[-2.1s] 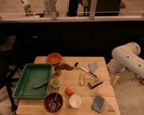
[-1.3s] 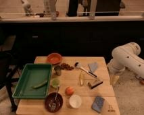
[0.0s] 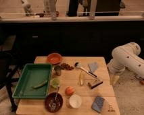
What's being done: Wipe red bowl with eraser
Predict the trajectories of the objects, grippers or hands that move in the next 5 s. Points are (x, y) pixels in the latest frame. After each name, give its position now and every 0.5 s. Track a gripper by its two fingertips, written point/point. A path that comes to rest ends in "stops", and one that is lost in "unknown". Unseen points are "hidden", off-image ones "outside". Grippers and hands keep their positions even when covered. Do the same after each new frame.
robot's right gripper: (111, 83)/(107, 67) (111, 83)/(107, 67) (110, 86)/(102, 70) (106, 90)/(92, 76) (103, 87)/(90, 75) (101, 86)/(89, 74) (101, 86)/(90, 74) (103, 89)/(92, 76) (105, 90)/(94, 77) (106, 90)/(96, 78) (107, 89)/(96, 77)

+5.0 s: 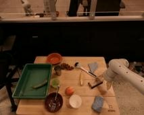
eraser with black felt: (95, 84) (95, 84) (95, 84) (95, 84) (96, 84) (95, 82) (92, 75) (89, 72) (89, 72) (87, 69) (85, 67)
robot's right gripper: (107, 89)/(96, 77) (107, 88)/(96, 77) (105, 87)/(95, 76) (102, 85)/(97, 80) (101, 82)/(100, 81) (101, 80)/(100, 79) (97, 74)/(97, 73) (95, 70)/(94, 69) (94, 70)/(94, 69) (93, 68)/(92, 67) (91, 64)/(90, 64)

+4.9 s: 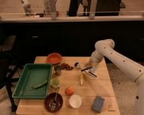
eraser with black felt: (86, 67) (81, 65) (75, 63) (72, 62) (72, 61) (71, 59) (69, 56) (64, 54) (59, 55) (56, 57) (56, 58)
robot's right gripper: (91, 65)/(91, 64) (87, 62)/(86, 61) (82, 60)/(81, 60) (77, 59)/(76, 59) (77, 59)/(77, 59) (78, 58)/(78, 57) (74, 54)/(74, 53) (69, 52)/(68, 52) (63, 52)/(63, 52) (61, 53)/(60, 53) (60, 55)/(60, 54)

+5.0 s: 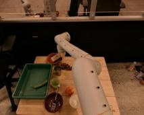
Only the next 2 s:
eraser with black felt: (56, 58) (56, 59) (55, 59) (54, 58) (53, 58)
robot's right gripper: (60, 55)/(60, 54) (60, 56)/(60, 56) (60, 55)/(60, 55) (57, 54)/(57, 53) (57, 55)/(56, 55)

